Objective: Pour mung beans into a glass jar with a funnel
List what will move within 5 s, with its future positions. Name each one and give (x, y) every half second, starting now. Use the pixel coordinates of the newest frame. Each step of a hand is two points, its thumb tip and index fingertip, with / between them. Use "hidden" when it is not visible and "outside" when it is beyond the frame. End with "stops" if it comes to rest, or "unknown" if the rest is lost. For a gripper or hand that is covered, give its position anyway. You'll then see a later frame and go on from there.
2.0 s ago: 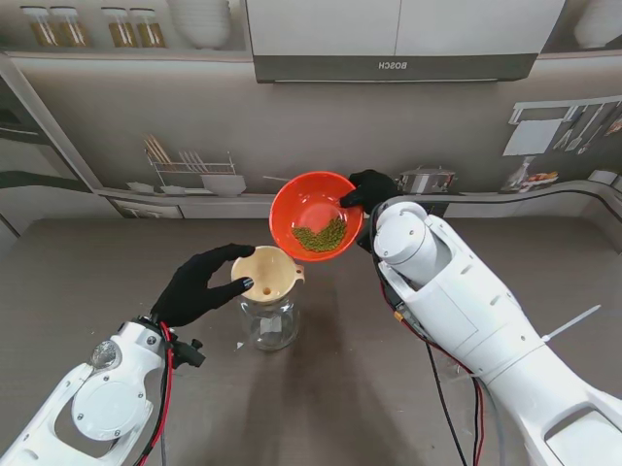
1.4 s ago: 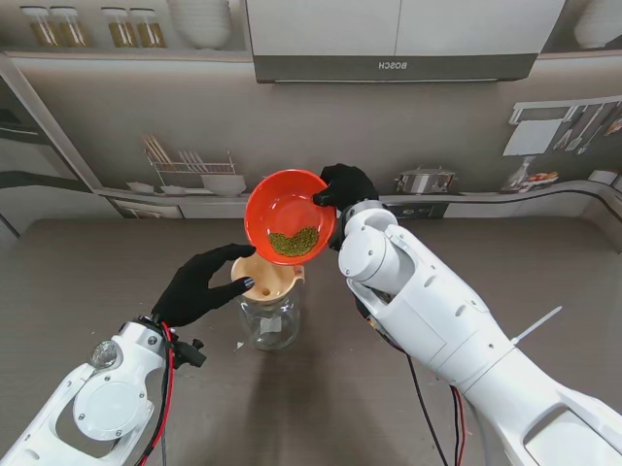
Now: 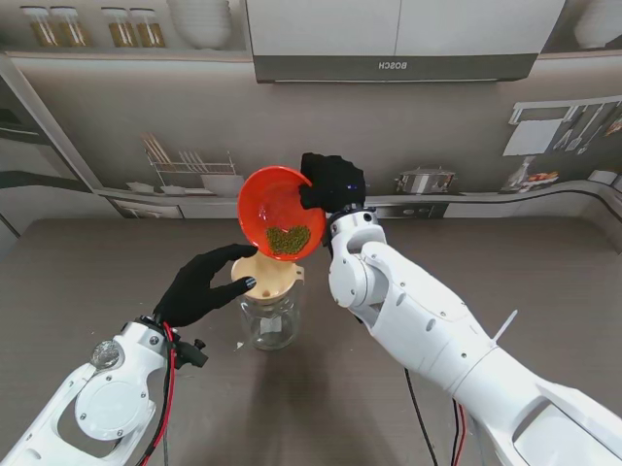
red plastic bowl: (282, 214) (279, 219) (276, 219) (276, 222) (275, 221) (280, 216) (295, 211) (320, 221) (346, 248) (356, 275) (359, 291)
green mung beans: (288, 240) (287, 247) (279, 254) (273, 321) (271, 331) stops
right: (301, 194)/(305, 170) (296, 196)/(298, 171) (292, 195)/(293, 169) (290, 197)/(289, 170) (290, 197)/(287, 170) (297, 191)/(299, 165) (319, 191)/(326, 166) (346, 203)/(355, 179) (369, 231)/(378, 207) (378, 258)/(387, 236) (380, 274)/(388, 252)

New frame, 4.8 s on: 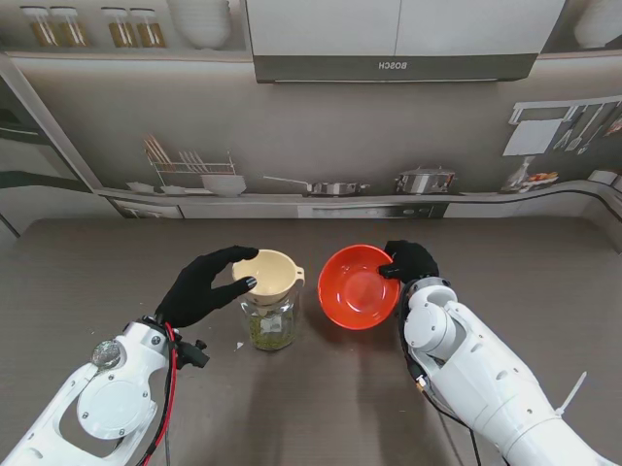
red plastic bowl: (359, 287) (361, 297) (364, 303) (366, 309) stops
right: (380, 270)/(388, 249) (380, 280)/(388, 257) (383, 285)/(388, 261) (384, 289)/(388, 265) (382, 291)/(386, 269) (380, 292)/(384, 272) (379, 288)/(386, 269) (372, 269)/(383, 250) (354, 252)/(362, 230) (328, 257)/(331, 230) (325, 272)/(325, 240)

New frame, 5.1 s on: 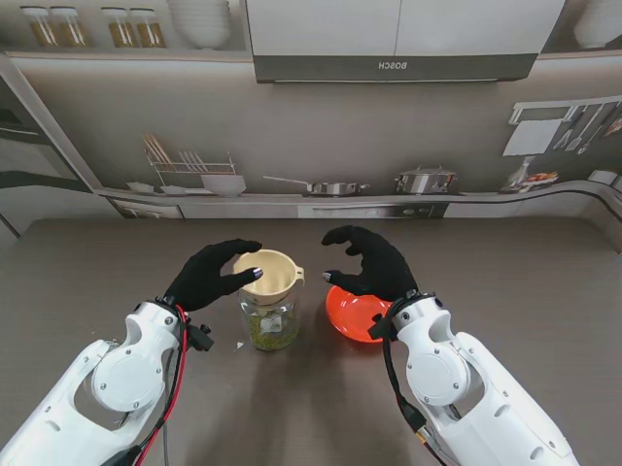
beige funnel: (265, 276) (265, 276) (265, 276) (265, 276) (265, 276) (265, 275) (263, 271) (263, 269) (259, 263) (252, 252) (230, 241)
left: (260, 273)/(260, 246) (258, 255)/(253, 233) (259, 257)/(250, 239) (260, 263)/(247, 247) (261, 268)/(245, 254) (258, 267)/(248, 252) (257, 259)/(249, 245) (256, 256)/(247, 241) (252, 251)/(242, 236) (244, 241)/(232, 227) (221, 230)/(207, 216)

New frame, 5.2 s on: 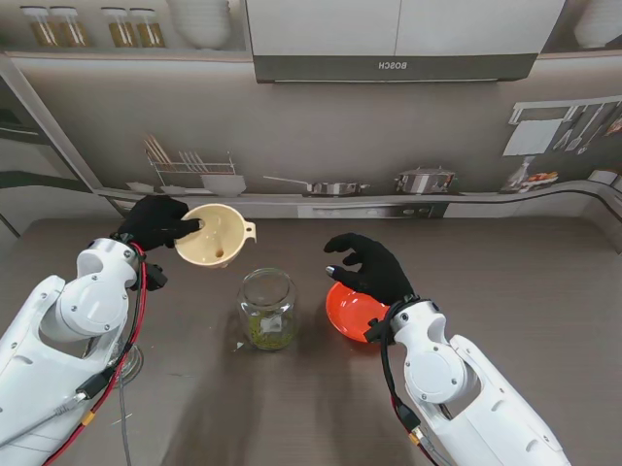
beige funnel: (212, 236) (202, 255) (192, 275) (196, 291) (195, 304) (195, 314) stops
left: (202, 224)/(188, 209) (193, 241)/(181, 226) (183, 258)/(174, 245) (187, 271)/(182, 257) (190, 284)/(186, 268) (192, 294)/(187, 278) (194, 301)/(186, 282) (196, 305)/(184, 275) (196, 299)/(181, 264) (176, 302)/(168, 270) (147, 326)/(147, 291)

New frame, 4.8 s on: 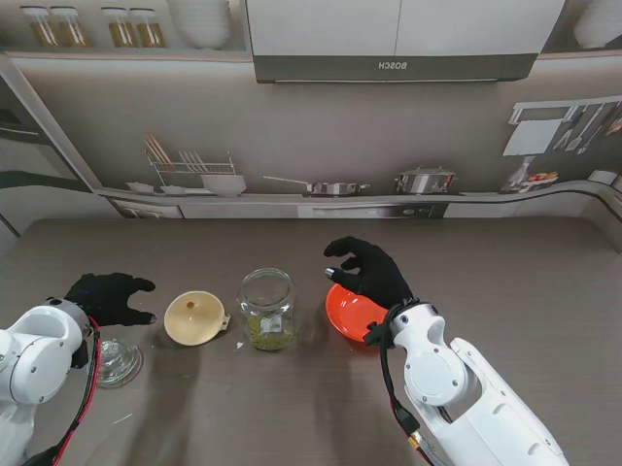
left: (155, 319)/(154, 286) (138, 337)/(139, 301) (135, 358)/(135, 322) (130, 365)/(133, 329) (126, 369)/(130, 334) (127, 369)/(131, 336) (133, 368)/(134, 336) (140, 368)/(135, 338) (142, 368)/(135, 340) (144, 369)/(134, 342) (145, 372)/(132, 346)

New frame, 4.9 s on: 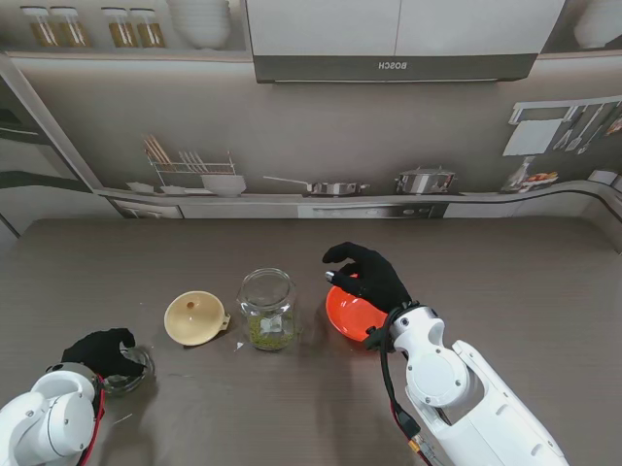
glass jar lid: (126, 369) (123, 373) (132, 364) (158, 334) (198, 299) (236, 266) (254, 274) (264, 280) stops
left: (146, 371)/(132, 345) (145, 374)/(132, 350) (155, 365)/(144, 341) (180, 339)/(170, 315) (218, 308)/(212, 282) (256, 279)/(253, 250) (271, 286)/(269, 259) (280, 291)/(279, 264) (281, 293)/(280, 266) stops

